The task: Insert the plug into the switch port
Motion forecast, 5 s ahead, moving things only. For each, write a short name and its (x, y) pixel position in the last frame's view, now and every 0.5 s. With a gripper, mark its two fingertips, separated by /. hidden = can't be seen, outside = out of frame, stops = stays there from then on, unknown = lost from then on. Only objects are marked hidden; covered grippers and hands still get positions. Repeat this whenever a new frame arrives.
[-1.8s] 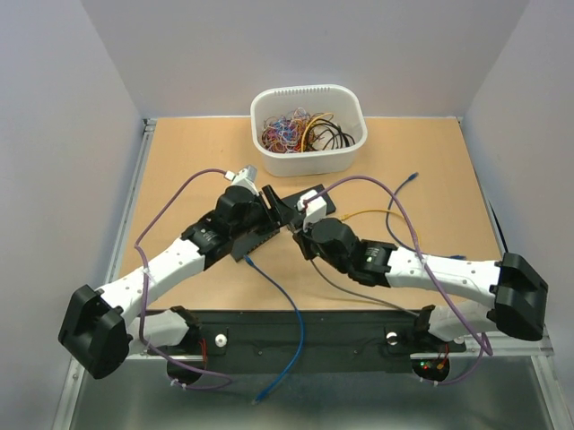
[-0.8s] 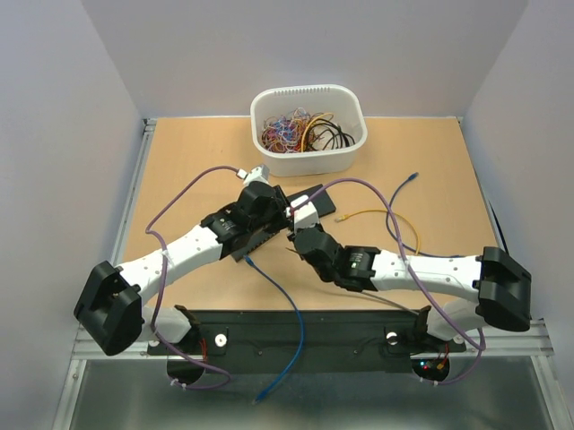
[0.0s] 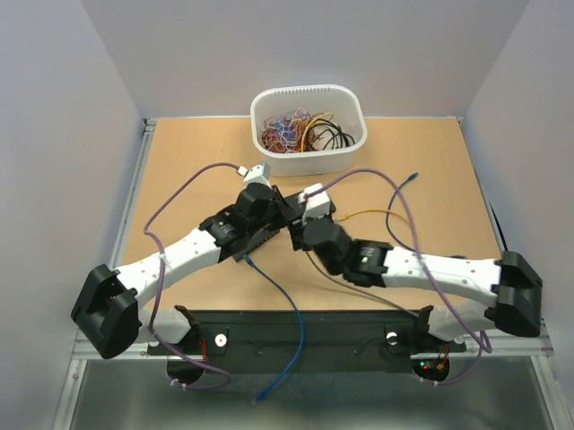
grey network cable: (346, 287) (338, 271) (336, 268) (337, 270) (341, 275) (352, 269) (367, 270) (370, 280) (370, 280) (365, 277) (357, 274)
robot's left gripper: (292, 213)/(295, 212) (283, 194)/(286, 194) (287, 198)/(290, 200) (290, 198)/(292, 200) (287, 199)/(294, 206) (274, 201)/(287, 208) (268, 195)/(285, 196) (272, 195)/(286, 194) (282, 184)/(295, 184) (282, 194)/(294, 194) (281, 203)/(293, 203)
robot's right gripper: (291, 222)/(310, 214) (291, 209)/(296, 204) (286, 220)/(284, 216) (286, 221)/(285, 220) (287, 222)/(287, 221) (302, 215)/(303, 214) (321, 223)/(323, 223) (328, 243)/(331, 242) (324, 245)/(326, 244) (320, 243)/(322, 242) (311, 241)/(314, 240)

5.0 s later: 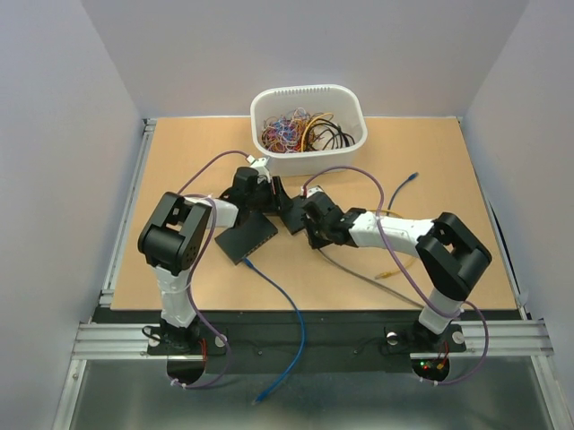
robot's left gripper: (281, 203)/(293, 203) (280, 207)/(291, 207) (281, 209)/(292, 209) (286, 212)/(298, 212) (285, 213)/(298, 213) (285, 213)/(297, 213) (284, 213)/(297, 213) (284, 213)/(297, 213) (280, 213)/(292, 213) stops
robot's right gripper: (311, 241)/(314, 241) (312, 244)/(314, 243) (310, 242)/(313, 241) (314, 245)/(317, 243) (316, 243)/(318, 242) (312, 245)/(315, 243) (312, 245)/(314, 244) (309, 247)/(312, 245) (318, 252)/(320, 251) (315, 249)/(317, 248) (306, 246)/(308, 245)

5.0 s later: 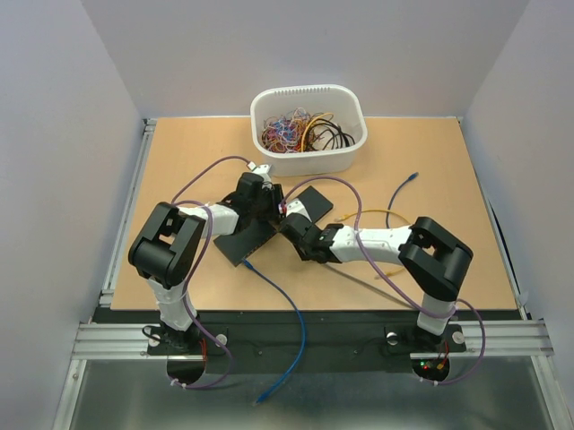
grey network cable: (352, 279) (351, 277) (349, 276) (349, 276) (359, 273) (359, 271) (358, 265) (359, 265) (361, 268) (361, 272) (362, 276)
small black network switch: (306, 211) (305, 210) (304, 210) (304, 209) (302, 209) (302, 206) (299, 201) (303, 201) (307, 204) (307, 208) (307, 214)
robot's right gripper: (306, 246)/(308, 245) (304, 245)/(307, 243) (302, 243)/(304, 242) (301, 242)/(304, 240) (299, 237)/(301, 236) (298, 235)/(300, 233) (299, 233)/(301, 231) (304, 234)/(306, 232) (303, 236)/(305, 234) (293, 242)/(303, 234) (298, 225)/(320, 213)

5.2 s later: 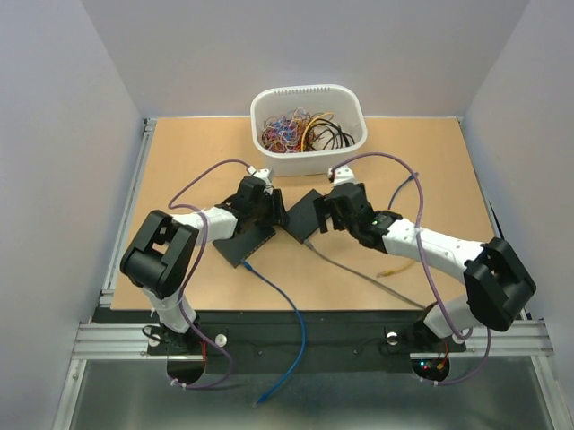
yellow network cable: (405, 223) (405, 223) (402, 217) (387, 188) (383, 175) (380, 174) (381, 175) (381, 177) (374, 185) (374, 191) (374, 193)
robot's left gripper: (274, 218)/(287, 218) (267, 217)/(281, 216) (268, 217)/(282, 216) (269, 217)/(282, 217) (269, 218)/(282, 217) (268, 219)/(281, 217) (268, 218)/(281, 217) (287, 214)/(299, 216) (319, 235)/(333, 240) (327, 228)/(341, 233) (332, 229)/(345, 234)
robot's right gripper: (321, 217)/(349, 208) (350, 224)/(379, 219) (350, 215)/(378, 209) (341, 204)/(367, 198) (339, 205)/(366, 202) (324, 194)/(347, 195) (335, 199)/(335, 199) (340, 202)/(340, 202) (337, 204)/(337, 204) (337, 213)/(337, 213) (336, 213)/(336, 213)

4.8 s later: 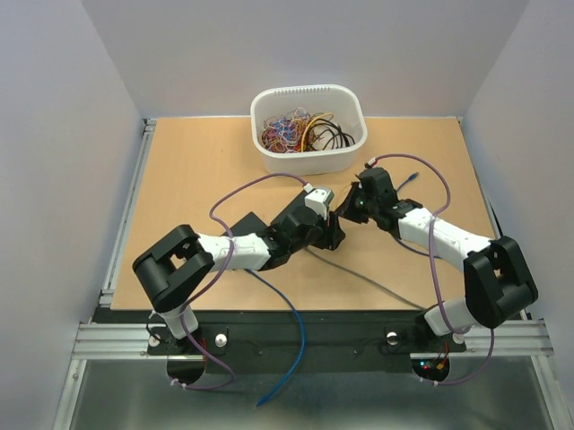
yellow network cable: (374, 192) (374, 196) (374, 196) (379, 203) (384, 217) (381, 230) (369, 244) (365, 275) (336, 321) (335, 322) (329, 317)
dark blue network cable: (395, 236) (395, 236) (395, 236) (393, 241) (383, 260) (372, 279) stops
robot's left gripper: (331, 229)/(345, 234) (335, 227)/(344, 230) (338, 227)/(347, 231) (340, 230)/(342, 230) (325, 249)/(326, 250) (305, 268)/(307, 268) (300, 258)/(301, 258) (298, 259)/(300, 260) (295, 258)/(297, 258) (288, 223)/(299, 226) (283, 212)/(294, 213)
robot's right gripper: (336, 212)/(336, 212) (338, 220)/(338, 220) (338, 218)/(338, 218) (336, 215)/(343, 216) (335, 199)/(352, 188) (328, 234)/(333, 215) (301, 274)/(305, 250) (295, 272)/(301, 247) (297, 260)/(297, 260) (303, 256)/(303, 256) (302, 247)/(302, 247)

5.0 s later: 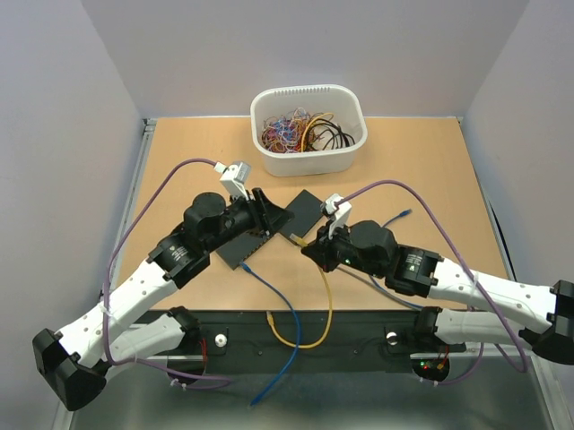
yellow network cable: (329, 317) (325, 313) (322, 310) (320, 310) (319, 311) (318, 312) (319, 312) (320, 312) (319, 312) (329, 312) (338, 316)
robot's left gripper: (283, 212)/(294, 213) (290, 216)/(299, 218) (289, 216)/(299, 217) (295, 215)/(298, 215) (292, 220)/(294, 220) (291, 221)/(294, 221) (292, 222)/(295, 221) (293, 221)/(296, 221) (294, 220)/(297, 219) (291, 221)/(305, 218) (276, 204)/(292, 202)
robot's right gripper: (302, 247)/(302, 247) (301, 233)/(301, 233) (297, 234)/(297, 234) (296, 233)/(296, 233) (294, 230)/(306, 224) (294, 224)/(301, 220) (291, 229)/(298, 225) (291, 229)/(298, 225) (293, 228)/(296, 227) (301, 226)/(303, 226) (334, 232)/(336, 232)

